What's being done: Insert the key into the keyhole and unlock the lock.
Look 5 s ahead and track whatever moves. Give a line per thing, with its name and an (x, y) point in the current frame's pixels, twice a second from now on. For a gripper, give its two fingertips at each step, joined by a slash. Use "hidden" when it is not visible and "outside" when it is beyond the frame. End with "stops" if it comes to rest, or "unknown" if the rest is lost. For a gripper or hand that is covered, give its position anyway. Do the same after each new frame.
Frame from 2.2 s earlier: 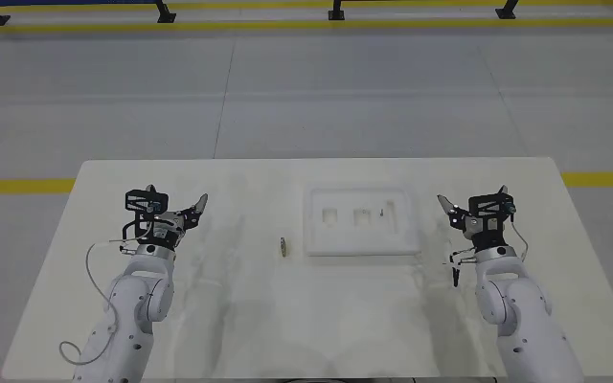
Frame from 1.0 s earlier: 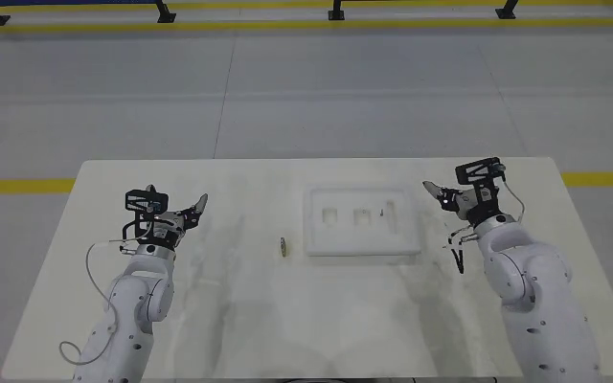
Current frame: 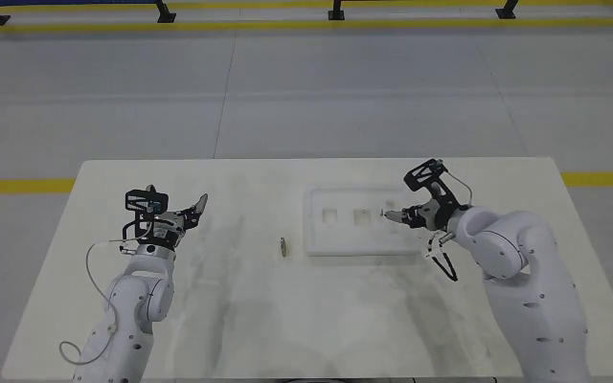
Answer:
robot's right gripper: (386, 216)/(432, 188) (380, 216)/(423, 186) (382, 213)/(400, 202) (380, 212)/(399, 205) (377, 206)/(398, 199) (372, 212)/(392, 205) (374, 214)/(391, 208) (383, 212)/(384, 211) (384, 209)/(385, 209) (380, 209)/(390, 205) (386, 206)/(386, 206)

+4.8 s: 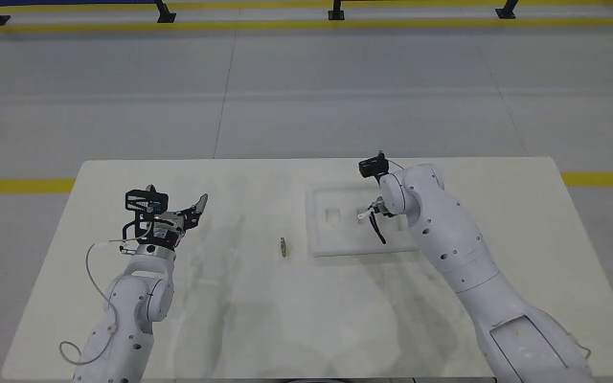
robot's left gripper: (150, 185)/(211, 195) (150, 185)/(211, 195) (150, 185)/(211, 195) (154, 178)/(215, 190) (215, 168)/(266, 201) (219, 166)/(269, 201) (269, 173)/(305, 216) (277, 174)/(311, 217) (280, 174)/(313, 218) (289, 175)/(319, 218) (288, 184)/(318, 226)
robot's right gripper: (385, 208)/(385, 208) (386, 202)/(386, 202) (384, 193)/(385, 193) (383, 198)/(383, 198) (384, 201)/(384, 201) (388, 200)/(388, 199) (389, 202)/(390, 202) stops

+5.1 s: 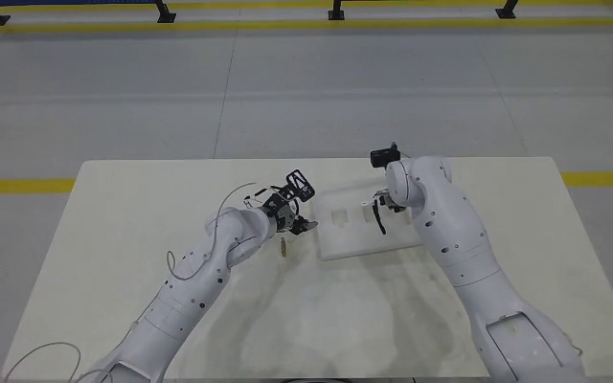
robot's left gripper: (288, 185)/(318, 227) (292, 188)/(322, 230) (297, 192)/(326, 233) (294, 196)/(322, 237) stops
robot's right gripper: (392, 203)/(393, 203) (389, 204)/(389, 204) (388, 205)/(389, 205) (387, 207)/(387, 207) (386, 206)/(386, 206) (385, 205)/(386, 205) (385, 204)/(385, 204) (383, 202)/(384, 202) (383, 200)/(383, 200) stops

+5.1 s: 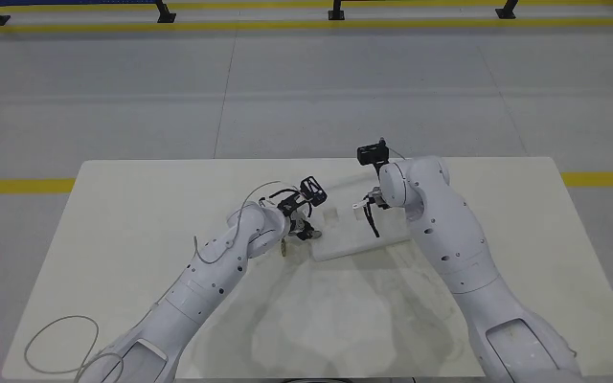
small silver key: hidden hidden hidden hidden hidden hidden hidden hidden (369, 185) (373, 191) (377, 199)
robot's left gripper: (292, 196)/(320, 236) (291, 195)/(320, 235) (292, 195)/(320, 234) (291, 195)/(319, 234) (291, 194)/(319, 234) (291, 194)/(320, 233) (291, 193)/(319, 232) (284, 184)/(316, 221) (257, 172)/(298, 204) (224, 182)/(271, 206) (223, 187)/(271, 209)
robot's right gripper: (379, 199)/(380, 199) (381, 196)/(382, 196) (378, 196)/(378, 196) (380, 193)/(381, 193) (379, 193)/(379, 192) (377, 193)/(378, 193) (376, 191)/(376, 191) (370, 188)/(371, 188) (372, 183)/(373, 183) (382, 194)/(382, 195) (383, 199)/(383, 200)

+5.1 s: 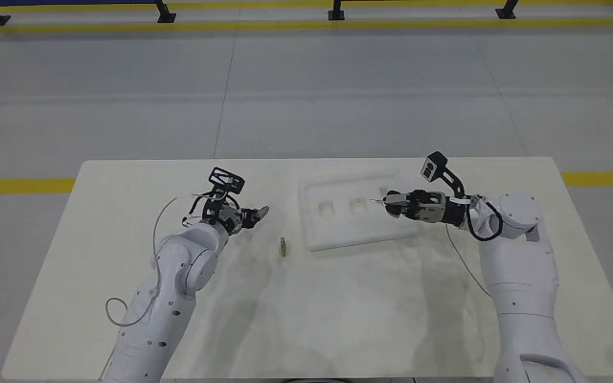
small silver key: (378, 201) (380, 209) (381, 216) (382, 217) (382, 217) (380, 218) (379, 219) (381, 217) (385, 214) (387, 214) (373, 219)
brass padlock: (283, 247) hidden hidden hidden (283, 247) (281, 245) (278, 235) (289, 225) (308, 220) (312, 220) (319, 223)
robot's left gripper: (223, 188)/(271, 209) (241, 212)/(286, 235) (262, 230)/(305, 252) (266, 231)/(297, 248) (274, 234)/(289, 243) (279, 238)/(280, 239) (275, 230)/(276, 231) (287, 216)/(288, 216) (303, 212)/(303, 212) (307, 213)/(307, 213) (313, 214)/(313, 213)
robot's right gripper: (383, 199)/(383, 200) (388, 208)/(388, 209) (387, 214)/(387, 214) (388, 216)/(388, 216) (388, 217)/(388, 217) (387, 217)/(387, 217) (384, 218)/(384, 218) (388, 215)/(387, 215) (392, 213)/(391, 213) (394, 213)/(393, 213) (380, 218)/(379, 218)

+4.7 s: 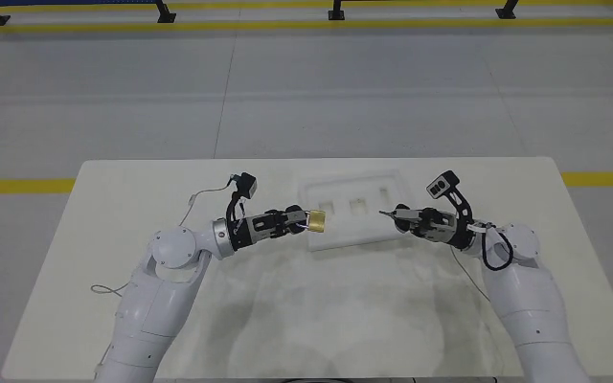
small silver key: (387, 214) (363, 223) (355, 224) (347, 224) (345, 224) (343, 225) (341, 224) (340, 220) (338, 217) stops
robot's right gripper: (393, 213)/(392, 213) (370, 221)/(369, 221) (354, 226)/(354, 226) (353, 222)/(353, 222) (350, 220)/(349, 220) (348, 220)/(348, 220) (348, 220)/(348, 221) (348, 217)/(348, 217) (348, 212)/(348, 212) (341, 212)/(341, 212) (342, 211)/(342, 211)

